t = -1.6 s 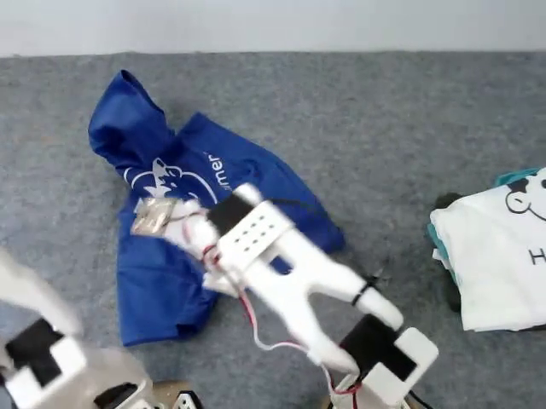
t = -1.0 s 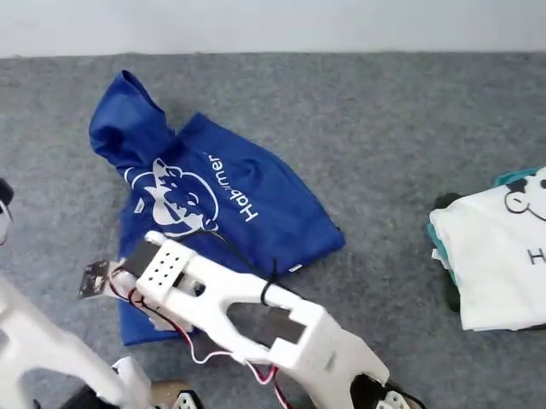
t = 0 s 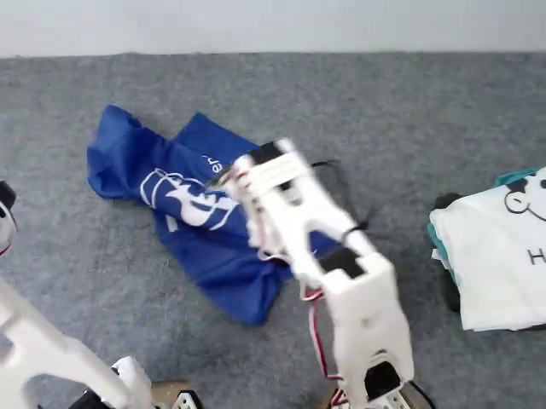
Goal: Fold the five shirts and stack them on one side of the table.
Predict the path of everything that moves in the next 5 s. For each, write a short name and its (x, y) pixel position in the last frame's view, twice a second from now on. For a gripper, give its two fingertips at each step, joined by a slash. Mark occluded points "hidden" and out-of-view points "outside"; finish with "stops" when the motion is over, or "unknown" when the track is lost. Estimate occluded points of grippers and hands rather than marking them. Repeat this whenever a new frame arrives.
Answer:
blue printed shirt: (226, 213) (252, 215) (277, 217) (277, 218) (277, 219) (302, 227) (335, 236) stops
left gripper: (15, 195)/(4, 183) (35, 188)/(26, 177) (55, 181)/(48, 171) (61, 187)/(54, 177) (67, 193)/(61, 183) (69, 195)/(63, 185) (69, 195)/(63, 185) (69, 195)/(63, 185) (69, 195)/(63, 185) (69, 195)/(63, 185) (82, 197)/(76, 186)
right gripper: (264, 222)/(271, 216) (336, 192)/(344, 188) (407, 162)/(416, 160) (346, 186)/(354, 182) (285, 209)/(293, 204) (321, 200)/(329, 194) (391, 178)/(401, 172) (325, 205)/(342, 191) (252, 266)/(271, 238) (242, 286)/(261, 255) (263, 264)/(279, 241)

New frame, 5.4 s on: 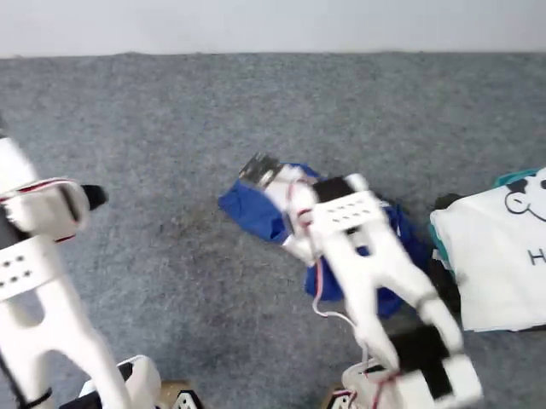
blue printed shirt: (340, 236) (352, 230) (363, 229) (372, 231) (373, 234) (369, 233) (358, 232) (327, 230) (288, 252) (275, 286) (273, 266)
left gripper: (107, 198)/(100, 187) (197, 220)/(168, 208) (247, 241)/(207, 228) (268, 262)/(226, 245) (297, 277)/(268, 252) (289, 256)/(280, 250) (257, 209)/(248, 203) (149, 168)/(138, 161) (35, 207)/(24, 199) (20, 228)/(12, 220) (71, 177)/(57, 166)
right gripper: (295, 233)/(304, 227) (382, 198)/(393, 195) (431, 174)/(444, 172) (444, 163)/(457, 161) (440, 167)/(453, 166) (438, 173)/(450, 171) (427, 191)/(439, 188) (458, 199)/(469, 196) (533, 202)/(542, 201) (538, 239)/(544, 240) (496, 197)/(505, 197)

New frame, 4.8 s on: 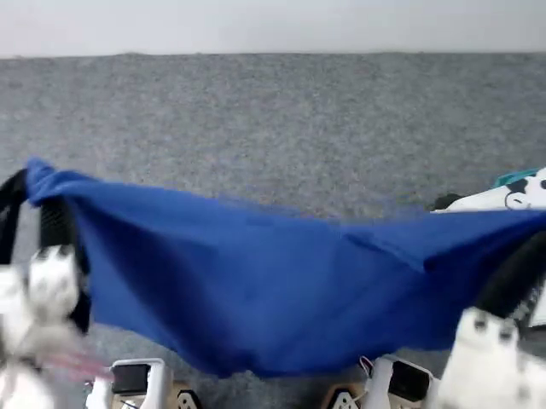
blue printed shirt: (277, 279) (267, 245) (252, 210) (240, 211) (235, 222) (236, 221) (244, 217) (262, 211) stops
left gripper: (46, 187)/(29, 172) (109, 160)/(99, 157) (110, 112)/(101, 109) (118, 103)/(110, 101) (128, 121)/(119, 120) (130, 130)/(120, 128) (136, 133)/(126, 131) (151, 141)/(142, 140) (155, 150)/(147, 148) stops
right gripper: (537, 236)/(544, 238) (433, 138)/(444, 135) (414, 65)/(426, 61) (392, 58)/(405, 53) (326, 118)/(349, 110) (288, 158)/(309, 149) (314, 159)/(329, 152) (375, 158)/(389, 153) (381, 141)/(403, 135) (321, 148)/(343, 141) (321, 159)/(334, 154)

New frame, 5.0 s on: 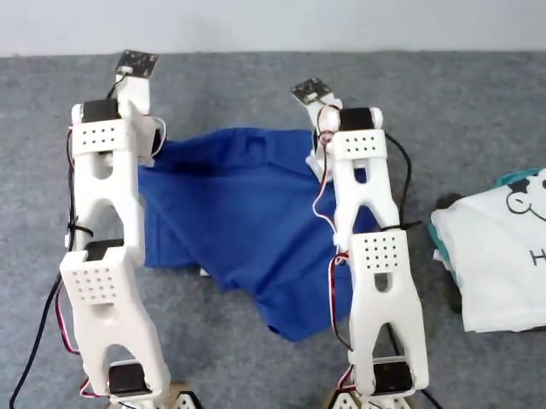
blue printed shirt: (262, 213) (264, 211) (272, 195) (284, 187) (293, 206) (303, 226) (292, 197) (282, 168) (282, 160) (281, 203) (275, 219)
left gripper: (157, 153)/(148, 151) (154, 148)/(145, 147) (145, 118)/(136, 115) (127, 87)/(116, 83) (97, 84)/(84, 75) (68, 81)/(51, 66) (100, 83)/(87, 75) (132, 86)/(123, 84) (146, 73)/(136, 71) (149, 136)/(140, 135) (146, 188)/(136, 188)
right gripper: (321, 159)/(334, 154) (335, 129)/(346, 124) (368, 80)/(378, 75) (414, 58)/(425, 54) (464, 95)/(476, 93) (514, 132)/(526, 132) (460, 88)/(471, 86) (405, 43)/(415, 40) (396, 34)/(406, 31) (388, 115)/(398, 111) (388, 205)/(398, 200)

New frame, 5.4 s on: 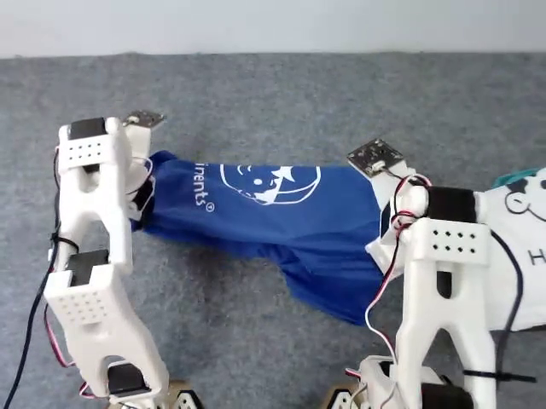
blue printed shirt: (277, 228) (277, 228) (277, 228) (277, 228) (277, 228) (277, 228) (278, 227) (292, 226) (304, 226) (309, 227) (309, 227)
left gripper: (145, 224)/(136, 223) (145, 230)/(136, 228) (146, 232)/(136, 229) (149, 236)/(130, 228) (149, 236)/(130, 228) (149, 236)/(130, 228) (149, 236)/(130, 228) (150, 237)/(130, 229) (150, 238)/(129, 230) (147, 223)/(126, 217) (164, 181)/(142, 178)
right gripper: (388, 251)/(398, 245) (385, 273)/(393, 267) (381, 281)/(394, 271) (375, 232)/(397, 220) (372, 229)/(394, 217) (375, 228)/(395, 217) (371, 224)/(388, 213) (395, 221)/(411, 212) (414, 221)/(429, 213) (420, 224)/(436, 215) (420, 225)/(436, 216)

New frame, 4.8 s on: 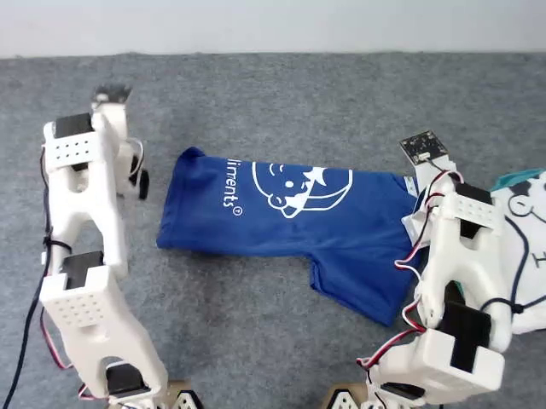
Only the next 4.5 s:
blue printed shirt: (309, 227) (309, 227) (308, 227) (307, 227) (307, 227) (307, 227) (307, 227) (301, 226) (295, 225) (295, 225)
left gripper: (142, 199)/(121, 195) (195, 156)/(174, 153) (193, 158)/(173, 155) (190, 161)/(173, 157) (188, 163)/(172, 160) (186, 166)/(172, 163) (184, 169)/(171, 165) (164, 165)/(151, 163) (149, 161)/(135, 160) (189, 152)/(170, 149)
right gripper: (420, 225)/(436, 216) (420, 225)/(436, 216) (419, 226)/(436, 217) (419, 227)/(435, 219) (417, 229)/(433, 220) (414, 231)/(430, 222) (411, 233)/(427, 223) (411, 233)/(427, 223) (409, 230)/(426, 220) (381, 187)/(400, 179)

